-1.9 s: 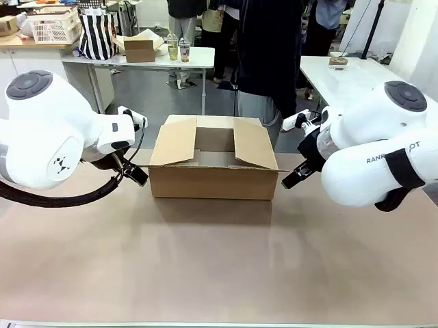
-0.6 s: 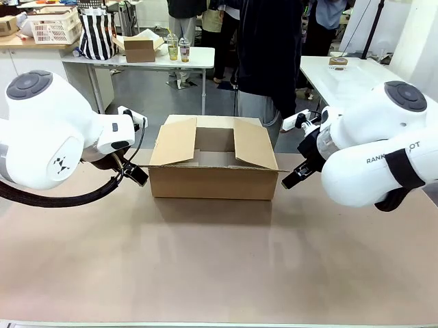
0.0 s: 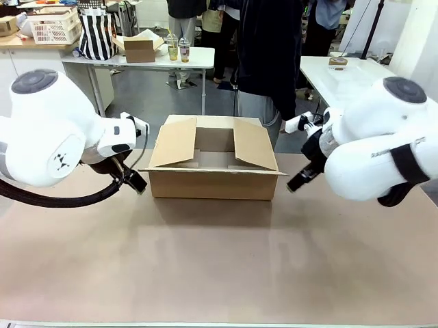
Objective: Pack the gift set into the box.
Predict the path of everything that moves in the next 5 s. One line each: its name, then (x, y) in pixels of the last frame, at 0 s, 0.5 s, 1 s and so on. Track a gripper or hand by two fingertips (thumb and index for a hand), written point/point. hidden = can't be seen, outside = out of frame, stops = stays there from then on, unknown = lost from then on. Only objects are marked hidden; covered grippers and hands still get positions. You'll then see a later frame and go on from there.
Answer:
white plastic basket: (344, 77) (344, 77) (344, 77) (344, 77) (344, 77) (344, 77) (344, 77) (342, 78) (340, 80) (338, 82) (337, 81)
gray zippered pouch: hidden hidden hidden (387, 109) (387, 109) (387, 109) (387, 109) (370, 97) (349, 81) (337, 75) (335, 76)
hand on the left: (286, 130)/(281, 133) (289, 130)/(281, 134) (289, 129)/(281, 133) (288, 128)/(281, 132) (284, 126)/(277, 130) (336, 83)/(332, 93) (369, 104)/(377, 109) (366, 98)/(375, 101) (357, 81)/(363, 83) (350, 76)/(355, 78) (352, 79)/(357, 81)
robot's left gripper: (141, 191)/(118, 176) (110, 176)/(91, 153) (109, 155)/(88, 132) (108, 123)/(100, 122) (86, 76)/(90, 107) (86, 87)/(89, 114) (161, 106)/(133, 117) (180, 117)/(147, 119) (178, 102)/(144, 112) (194, 118)/(162, 125) (214, 137)/(184, 137)
robot's right gripper: (313, 174)/(291, 189) (356, 152)/(331, 170) (354, 133)/(327, 148) (358, 114)/(340, 98) (376, 86)/(380, 45) (375, 95)/(373, 58) stops

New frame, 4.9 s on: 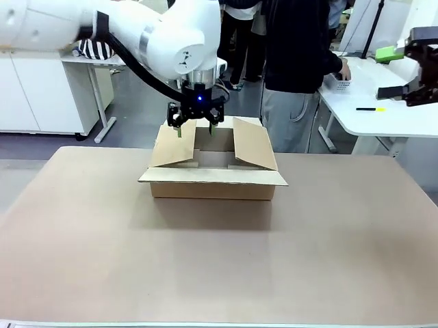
white plastic basket: (337, 81) (337, 81) (337, 81) (337, 81) (337, 82) (343, 83) (348, 84) stops
gray zippered pouch: (335, 76) (335, 76) (335, 76) (335, 76) (335, 76) (340, 78) (342, 79) (343, 80) (343, 80) hidden hidden
black and yellow highlighter: (371, 109) (371, 109) (371, 109) (371, 109) (371, 109) (371, 109) (371, 109) (371, 109) (368, 85) hidden (350, 91)
white rectangular case: hidden hidden hidden hidden (363, 69) (364, 80) (366, 83) (366, 84) (366, 84) hidden hidden
hand on the left: (344, 78)/(349, 80) (383, 84)/(389, 84) (399, 86)/(406, 84) (383, 79)/(389, 76) (363, 72)/(369, 70) (368, 76)/(373, 78) (373, 78)/(378, 80) (367, 97)/(373, 99) (362, 86)/(369, 86) outside (380, 80)/(387, 79)
robot's left gripper: (211, 134)/(181, 136) (204, 140)/(175, 135) (194, 146)/(167, 135) (186, 130)/(157, 118) (166, 120)/(135, 110) (150, 117)/(117, 112) (142, 123)/(110, 125) (139, 132)/(109, 139) stops
robot's right gripper: (376, 94)/(375, 57) (377, 94)/(375, 57) (377, 94)/(375, 57) (377, 94)/(375, 57) (377, 94)/(375, 57) (377, 94)/(375, 57) (377, 94)/(375, 57) (377, 94)/(375, 57) (377, 95)/(376, 57) (309, 108)/(285, 88) (265, 124)/(236, 123)

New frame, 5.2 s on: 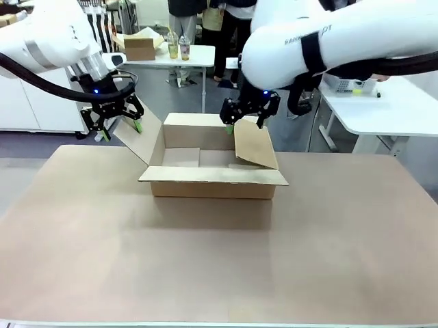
brown cardboard box: (206, 156) (206, 156) (206, 156) (206, 156) (209, 156) (212, 155) (218, 155) stops
hand on the left: (380, 80)/(387, 79) outside outside outside outside (286, 135)/(282, 141) outside (270, 125)/(266, 128) outside outside outside
robot's right gripper: (258, 129)/(229, 133) (257, 135)/(230, 145) (256, 139)/(229, 147) (259, 146)/(233, 156) (278, 125)/(250, 136) (308, 117)/(278, 126) (344, 125)/(311, 132) (346, 139)/(313, 143) stops

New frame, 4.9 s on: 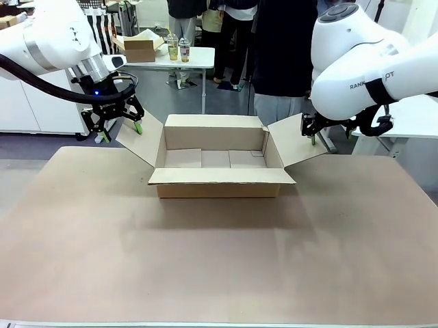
white plastic basket: hidden (320, 83) (302, 85) (269, 88) (241, 99) (224, 132) (219, 152) (219, 154) stops
gray zippered pouch: hidden hidden (304, 78) (270, 80) (244, 90) (229, 126) (224, 148) (224, 151) stops
white rectangular case: hidden hidden (307, 89) (259, 89) (221, 100) (201, 139) (197, 162) (197, 166) stops
hand on the left: outside (314, 82)/(313, 88) (294, 82)/(289, 87) (239, 78)/(237, 86) (198, 85)/(193, 92) (178, 120)/(172, 126) outside outside outside outside outside
hand on the right: outside (307, 61)/(311, 64) (309, 66)/(314, 70) (293, 74)/(298, 78) (279, 87)/(285, 93) (267, 121)/(275, 127) outside outside outside outside outside

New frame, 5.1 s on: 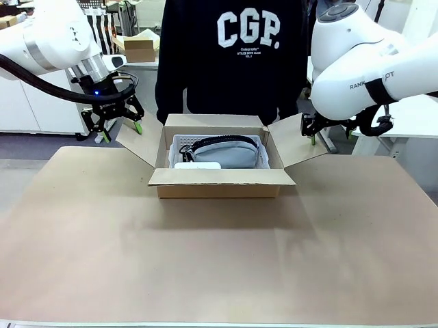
hand on the left: outside outside outside outside outside (157, 139)/(133, 137) (166, 132)/(151, 143) (174, 133)/(159, 141) (177, 131)/(152, 144) (174, 138)/(178, 146) (174, 136)/(191, 153)
hand on the right: outside outside outside outside outside (289, 137)/(298, 146) outside (261, 131)/(267, 136) (253, 133)/(257, 137) (239, 126)/(244, 135) (234, 128)/(241, 135)
robot's left gripper: (140, 133)/(110, 141) (135, 89)/(107, 107) (79, 26)/(79, 70) (58, 36)/(65, 81) (64, 30)/(69, 76) stops
robot's right gripper: (347, 138)/(314, 142) (346, 108)/(312, 105) (405, 86)/(391, 47) (423, 112)/(414, 71) (423, 104)/(414, 61) stops

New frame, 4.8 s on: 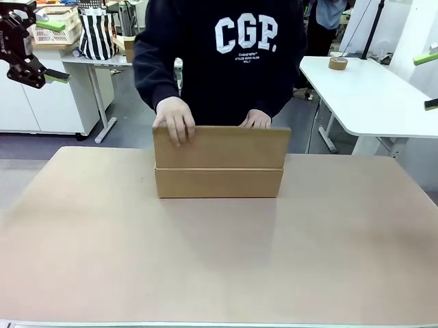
brown cardboard box: (220, 162) (218, 163) (222, 172) (225, 180) (227, 197) stops
hand on the left: (155, 128)/(191, 140) (202, 148)/(191, 172) (200, 144)/(185, 160) (198, 139)/(179, 149) (197, 152)/(178, 161) (197, 154)/(178, 163) (197, 154)/(178, 162) stops
hand on the right: (240, 127)/(245, 135) (227, 131)/(236, 137) (232, 133)/(240, 140) (238, 135)/(244, 143) (242, 147)/(248, 157) (244, 149)/(250, 160) (244, 149)/(251, 159) (245, 148)/(252, 159) stops
robot's left gripper: (63, 30)/(69, 77) (63, 30)/(69, 77) (63, 30)/(69, 77) (63, 30)/(69, 77) (63, 30)/(69, 77) (63, 30)/(69, 77) (82, 49)/(85, 85) (159, 106)/(160, 102) (171, 113)/(170, 104) (179, 130)/(180, 104) (193, 159)/(193, 131)
robot's right gripper: (424, 105)/(414, 62) (424, 105)/(414, 62) (424, 105)/(414, 62) (424, 105)/(414, 62) (424, 105)/(414, 62) (424, 105)/(414, 62) (402, 108)/(389, 72) (299, 118)/(291, 109) (289, 125)/(283, 122) (259, 127)/(265, 146) (245, 162)/(253, 183)

